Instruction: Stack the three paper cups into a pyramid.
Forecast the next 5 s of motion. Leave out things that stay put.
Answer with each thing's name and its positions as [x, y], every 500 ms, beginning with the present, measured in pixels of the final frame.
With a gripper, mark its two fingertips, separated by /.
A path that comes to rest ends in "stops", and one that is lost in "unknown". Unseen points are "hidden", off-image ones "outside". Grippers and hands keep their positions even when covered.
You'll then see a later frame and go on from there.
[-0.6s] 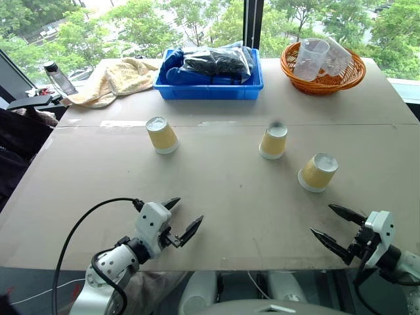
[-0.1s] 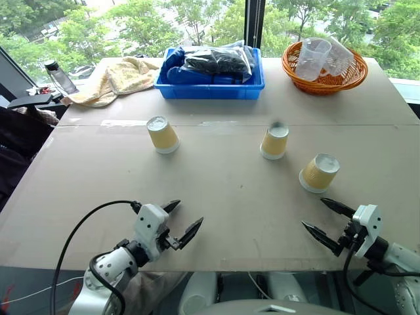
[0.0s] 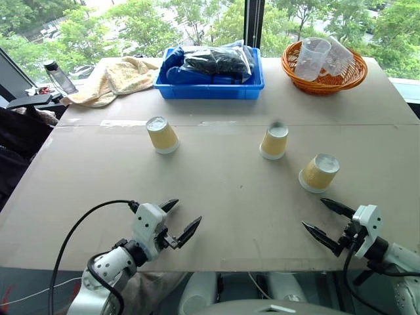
yellow paper cup: [163, 135] [163, 135] [163, 135] [165, 133] [179, 140] [211, 167] [223, 184] [234, 200] stops
yellow paper cup: [319, 173] [319, 173] [319, 173] [319, 173] [319, 173] [319, 173] [319, 173] [319, 173] [320, 172] [321, 172] [310, 186]
left gripper: [178, 199]/[201, 216] [156, 166]/[182, 176] [133, 133]/[162, 136] [152, 126]/[179, 128] [168, 131]/[193, 133] [206, 147]/[225, 164] [222, 149]/[237, 179] [238, 152]/[249, 193] [217, 155]/[224, 197] [203, 157]/[208, 200] [190, 161]/[194, 205]
right gripper: [320, 198]/[301, 221] [305, 180]/[287, 207] [291, 162]/[272, 193] [291, 163]/[272, 193] [291, 165]/[272, 194] [302, 173]/[283, 201] [314, 181]/[294, 207] [326, 190]/[306, 213] [334, 176]/[311, 191] [334, 169]/[311, 177] [321, 176]/[300, 186]

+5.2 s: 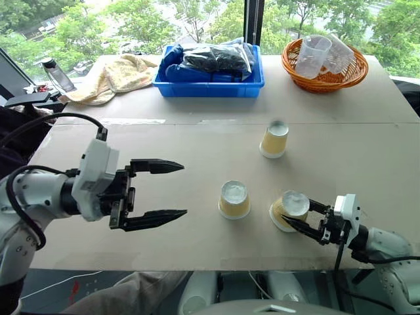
yellow paper cup: [289, 211] [277, 210] [269, 210] stops
yellow paper cup: [274, 140] [274, 140] [274, 140] [274, 140] [274, 140] [272, 139] [273, 134] [263, 159] [257, 182] [257, 192] [257, 192]
left gripper: [184, 167]/[188, 211] [181, 178]/[182, 223] [179, 183]/[179, 228] [177, 162]/[182, 205] [168, 135]/[180, 170] [163, 137]/[177, 169] [166, 140]/[178, 173] [184, 154]/[187, 194] [198, 166]/[192, 212] [201, 164]/[194, 211] [198, 173]/[194, 215]
right gripper: [299, 198]/[282, 215] [284, 195]/[270, 216] [280, 192]/[267, 218] [299, 169]/[284, 195] [307, 131]/[285, 147] [285, 122]/[266, 136] [282, 117]/[265, 132] [272, 137]/[259, 162] [263, 157]/[253, 188] [254, 163]/[253, 201] [282, 171]/[278, 209]

